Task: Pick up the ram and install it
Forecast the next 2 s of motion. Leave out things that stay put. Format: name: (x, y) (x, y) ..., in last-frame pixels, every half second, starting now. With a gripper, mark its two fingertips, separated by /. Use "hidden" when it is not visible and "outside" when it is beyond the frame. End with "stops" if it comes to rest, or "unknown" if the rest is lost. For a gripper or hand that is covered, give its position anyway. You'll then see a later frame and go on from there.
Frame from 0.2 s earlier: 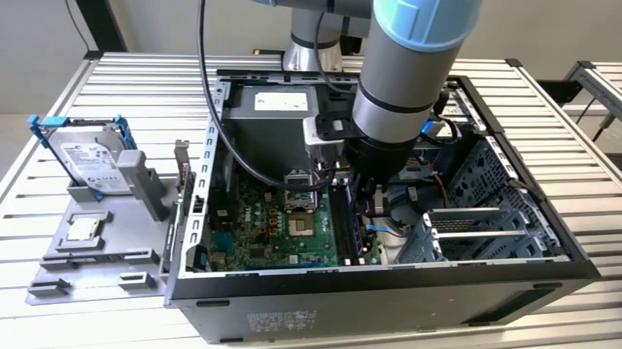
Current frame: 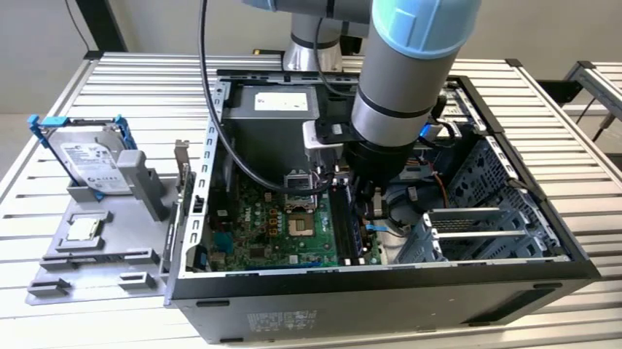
robot gripper: (354, 213)/(360, 213) (354, 217)/(360, 217) (355, 216)/(361, 216) (358, 208)/(364, 208) (361, 201)/(366, 201)

